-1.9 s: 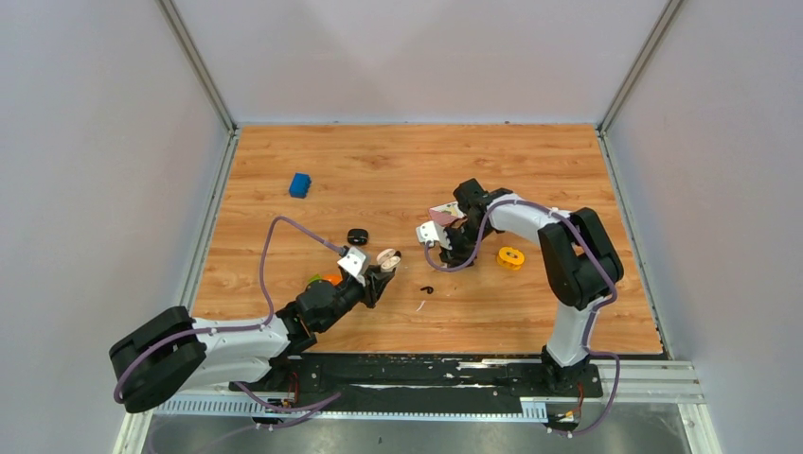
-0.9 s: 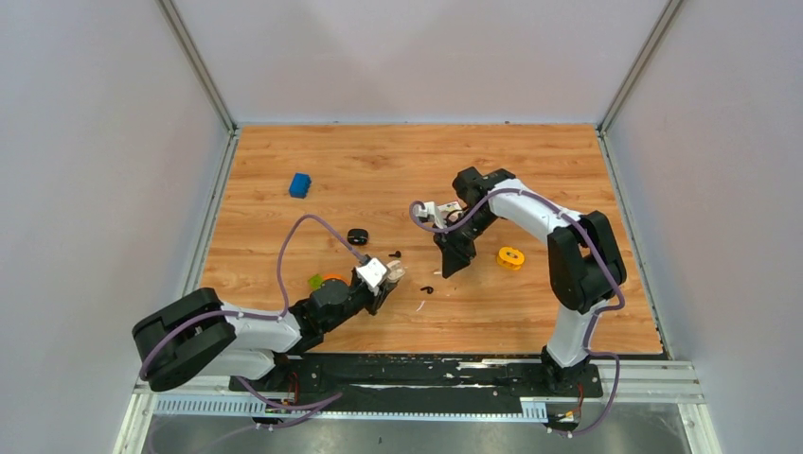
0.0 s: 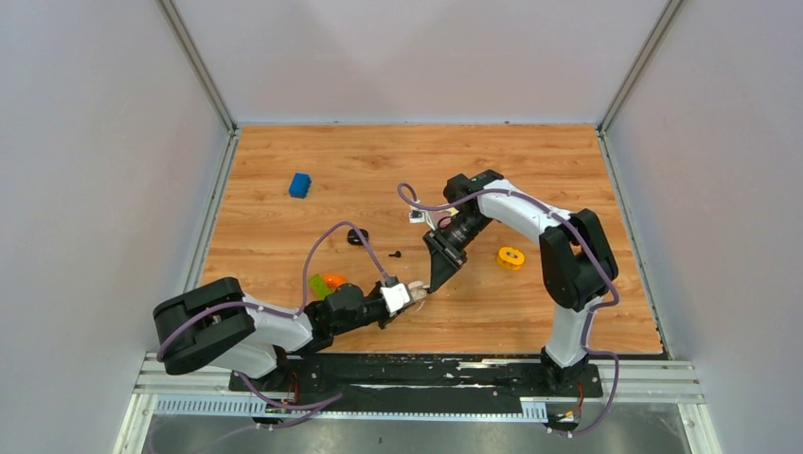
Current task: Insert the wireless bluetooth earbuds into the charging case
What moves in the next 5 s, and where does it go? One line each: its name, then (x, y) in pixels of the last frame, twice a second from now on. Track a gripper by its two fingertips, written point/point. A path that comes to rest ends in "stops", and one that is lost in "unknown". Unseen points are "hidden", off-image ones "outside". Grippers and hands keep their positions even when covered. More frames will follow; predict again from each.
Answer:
robot's right gripper: (432, 289)/(433, 288) (427, 300)/(429, 298) (427, 298)/(428, 296) (425, 302)/(427, 299) stops

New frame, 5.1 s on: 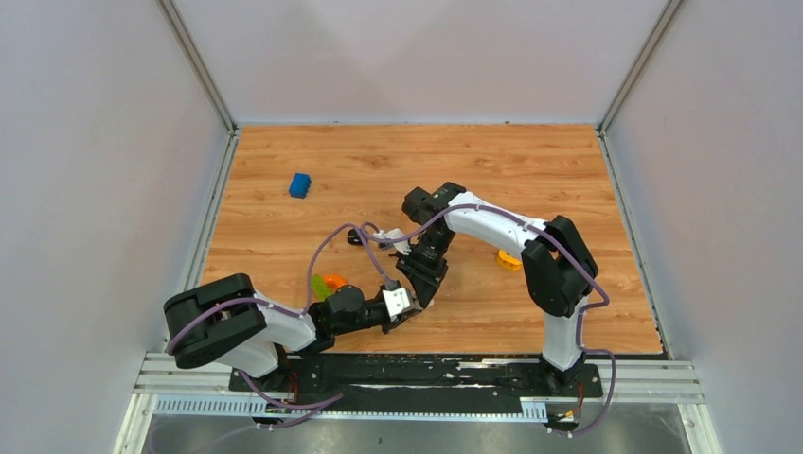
white charging case: (420, 299) (424, 297) (428, 296) (428, 297) (423, 289) (431, 246) stops
robot's left gripper: (419, 303)/(421, 310) (423, 301)/(425, 308) (425, 301)/(427, 308) (426, 301)/(428, 309) (420, 289)/(424, 295) (438, 241)/(443, 245) (430, 256)/(434, 257) (409, 251)/(420, 254) (331, 248)/(353, 251) (321, 255)/(344, 257) (323, 255)/(345, 258)
robot's right gripper: (423, 306)/(426, 300) (421, 283)/(424, 273) (447, 314)/(438, 281) (436, 312)/(426, 281) (436, 310)/(427, 278) (441, 260)/(450, 229) (447, 246)/(461, 216) (447, 248)/(460, 219) (412, 231)/(420, 207) (365, 245)/(370, 221) (362, 241)/(365, 222)

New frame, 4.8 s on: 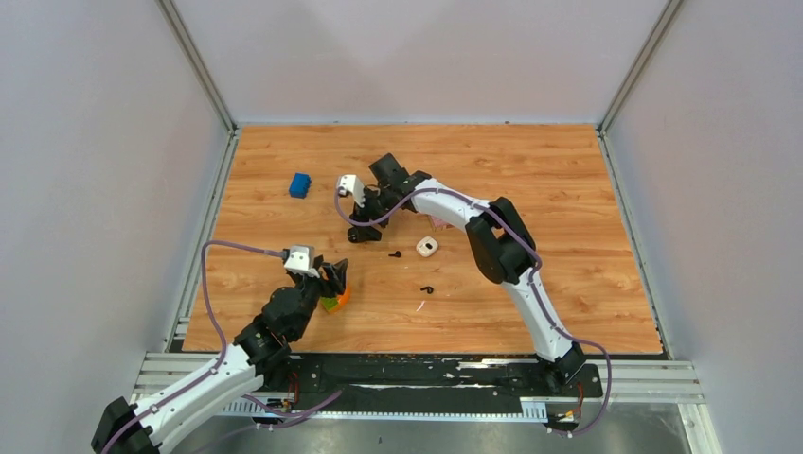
black charging case: (358, 236) (358, 236) (372, 248) (387, 262) (405, 274) (414, 291) (417, 308) (410, 309) stops
robot's left gripper: (324, 257)/(345, 259) (324, 255)/(345, 258) (324, 253)/(344, 256) (333, 252)/(349, 256) (393, 285)/(400, 300) (404, 289)/(411, 307) (415, 297)/(418, 306) (409, 287)/(415, 301) (369, 259)/(390, 275) (340, 252)/(365, 260) (326, 253)/(351, 257)
robot's right gripper: (361, 239)/(365, 218) (360, 247)/(360, 224) (357, 250)/(355, 236) (389, 270)/(388, 258) (424, 284)/(422, 278) (426, 292)/(423, 290) (423, 298)/(420, 296) (427, 285)/(424, 283) (442, 262)/(446, 252) (424, 290)/(428, 268) (411, 313)/(413, 284)

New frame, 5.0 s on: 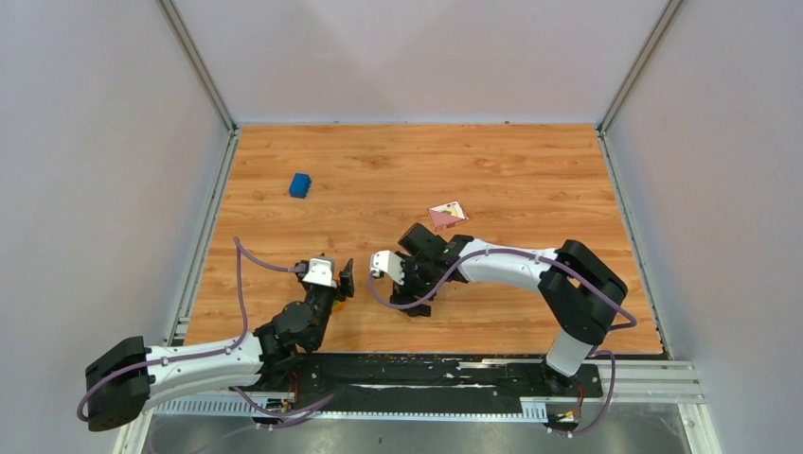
black charging case: (409, 307) (413, 303) (416, 299) (419, 298) (420, 305) (421, 306) (422, 305) (422, 302) (423, 299) (422, 291) (418, 266)
robot's left gripper: (325, 253)/(351, 257) (324, 253)/(350, 257) (375, 266)/(391, 283) (406, 298)/(412, 318) (408, 295)/(415, 314) (418, 306)/(421, 316) (414, 303)/(417, 311) (419, 301)/(422, 308) (417, 298)/(420, 305) (410, 289)/(419, 305) (388, 273)/(404, 293)
robot's right gripper: (410, 315)/(412, 286) (407, 312)/(408, 293) (420, 292)/(419, 278) (428, 307)/(420, 297) (429, 315)/(421, 307) (431, 319)/(421, 310) (433, 292)/(429, 274) (437, 304)/(433, 281) (426, 309)/(422, 295) (425, 303)/(423, 293) (425, 267)/(424, 258)

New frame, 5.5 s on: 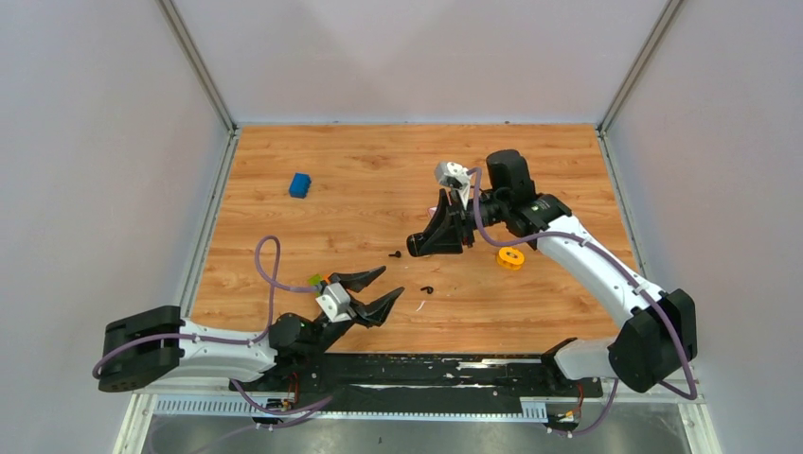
black charging case: (415, 243) (418, 232) (421, 232) (422, 236) (423, 239) (425, 255) (428, 281) (429, 295) (427, 295) (426, 289) (428, 274)
robot's left gripper: (387, 267)/(403, 286) (399, 267)/(414, 286) (403, 244)/(418, 259) (417, 244)/(426, 255) (423, 244)/(429, 251) (417, 261)/(421, 267) (426, 289)/(429, 296) (424, 300)/(427, 307) (422, 296)/(425, 303) (411, 281)/(422, 302) (413, 281)/(422, 300)
robot's right gripper: (419, 250)/(417, 242) (421, 231)/(419, 224) (422, 237)/(420, 231) (424, 242)/(422, 236) (424, 247)/(421, 240) (426, 253)/(422, 230) (428, 285)/(422, 265) (430, 301)/(423, 282) (431, 301)/(427, 290) (430, 288)/(426, 281) (433, 277)/(429, 270)

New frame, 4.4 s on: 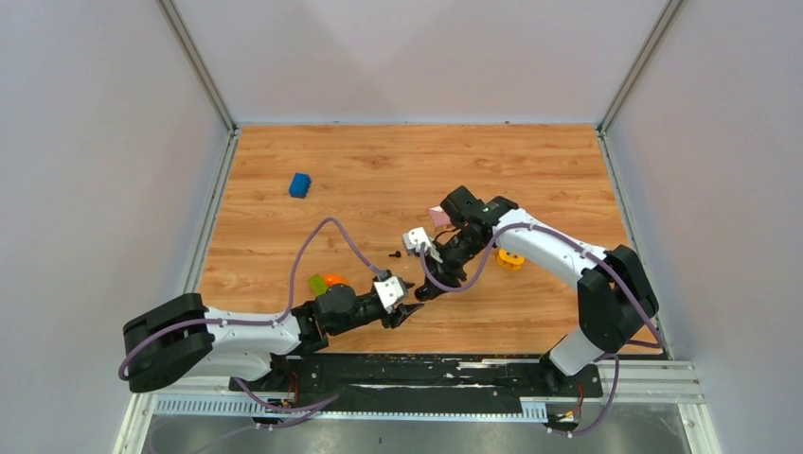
black charging case: (425, 292) (428, 274) (426, 274) (422, 275) (420, 276) (418, 280) (420, 286) (427, 296) (428, 294) (408, 276) (383, 256)
robot's left gripper: (415, 286)/(424, 303) (413, 281)/(423, 301) (417, 283)/(425, 302) (411, 272)/(421, 290) (419, 280)/(426, 296) (420, 281)/(425, 293) (421, 283)/(424, 291) (426, 291)/(428, 300) (430, 299)/(432, 307) (412, 283)/(416, 291) (382, 256)/(388, 263)
robot's right gripper: (429, 296)/(426, 288) (433, 276)/(430, 269) (432, 278)/(428, 271) (426, 278)/(424, 272) (425, 280)/(422, 273) (422, 284)/(419, 277) (422, 288)/(418, 279) (425, 295)/(419, 282) (424, 290)/(418, 277) (444, 267)/(439, 251) (430, 268)/(431, 257)

